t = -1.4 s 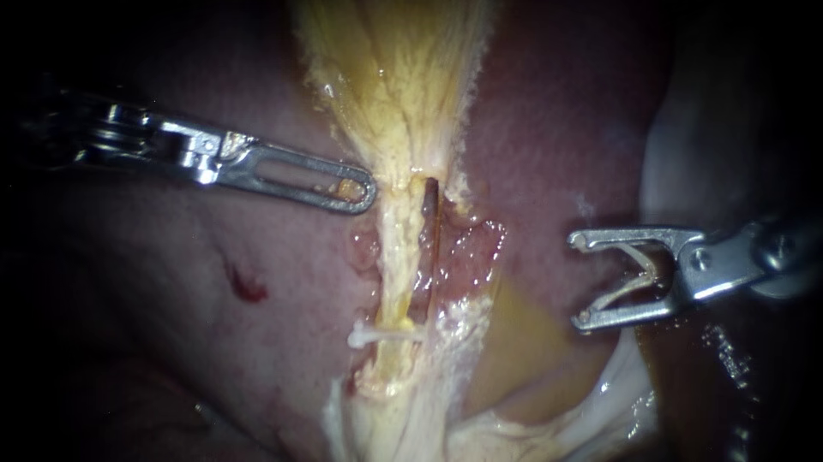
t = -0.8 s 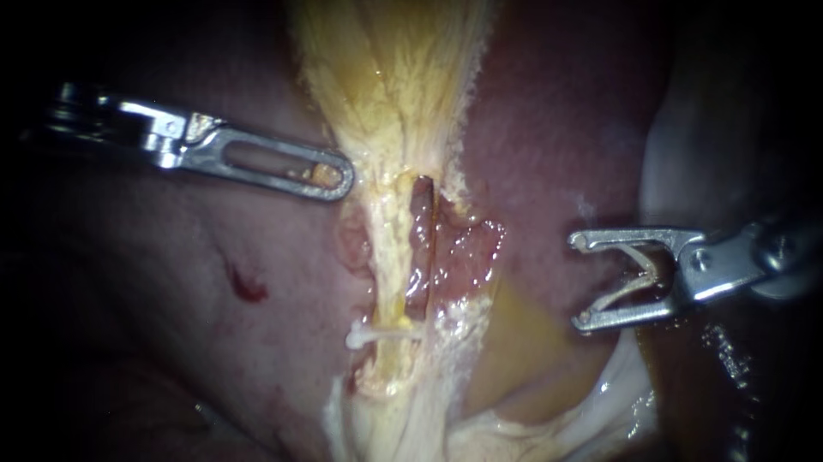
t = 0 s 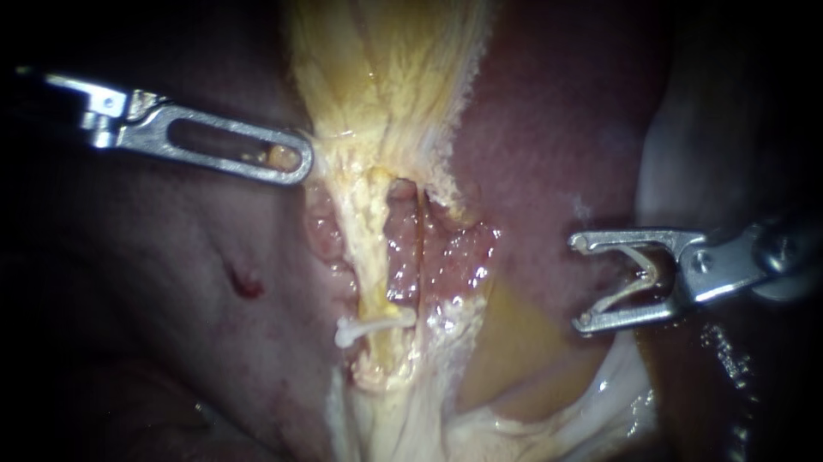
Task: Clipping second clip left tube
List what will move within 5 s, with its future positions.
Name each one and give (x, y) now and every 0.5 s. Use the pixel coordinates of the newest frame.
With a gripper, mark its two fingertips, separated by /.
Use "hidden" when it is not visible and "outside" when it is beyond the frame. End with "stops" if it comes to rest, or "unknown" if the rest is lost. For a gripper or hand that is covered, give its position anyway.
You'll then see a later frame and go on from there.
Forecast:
white surgical clip: (621, 280) (576, 285) (530, 291) (478, 302) (441, 307) (433, 304) (433, 302) (409, 313) (385, 325) (361, 336) (359, 365)
white surgical clip: (374, 326) (374, 326) (374, 326) (375, 327) (376, 327) (377, 327) (377, 327) (372, 332) (367, 337) (363, 341) (357, 361)
left gripper: (311, 162)/(311, 155) (312, 162)/(312, 156) (313, 163)/(313, 157) (314, 165)/(314, 158) (316, 166)/(316, 160) (316, 167)/(316, 161) (316, 168)/(316, 162) (319, 169)/(319, 163) (322, 171)/(322, 164) stops
right gripper: (571, 241)/(576, 327) (527, 247)/(532, 332) (483, 254)/(486, 337) (434, 267)/(434, 347) (401, 274)/(398, 351) (395, 272)/(393, 346) (395, 269)/(395, 340) (367, 281)/(372, 353) (340, 293)/(348, 366) (312, 305)/(325, 379) (308, 333)/(325, 411)

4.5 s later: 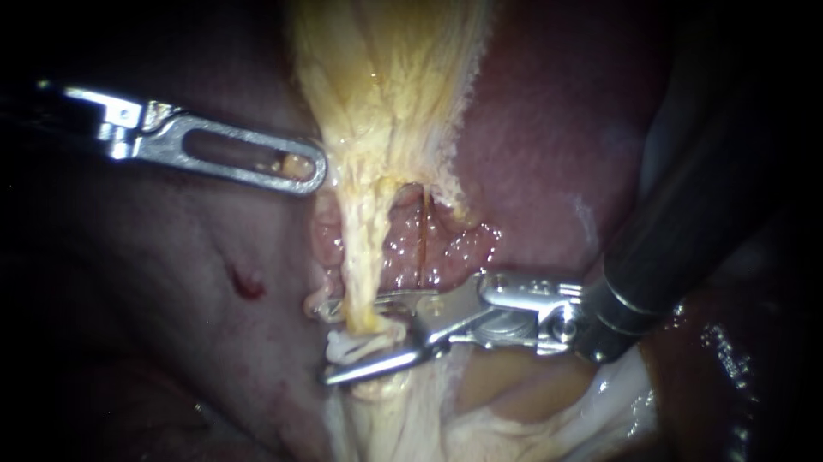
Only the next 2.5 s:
white surgical clip: (361, 336) (359, 365) (357, 384) stops
white surgical clip: (363, 341) (357, 361) (353, 375) (354, 380) (359, 385) (364, 389)
right gripper: (312, 305)/(325, 379) (308, 333)/(325, 411) (306, 352)/(325, 432) (306, 361)/(323, 431) (309, 371)/(320, 416) (312, 381)/(318, 402)

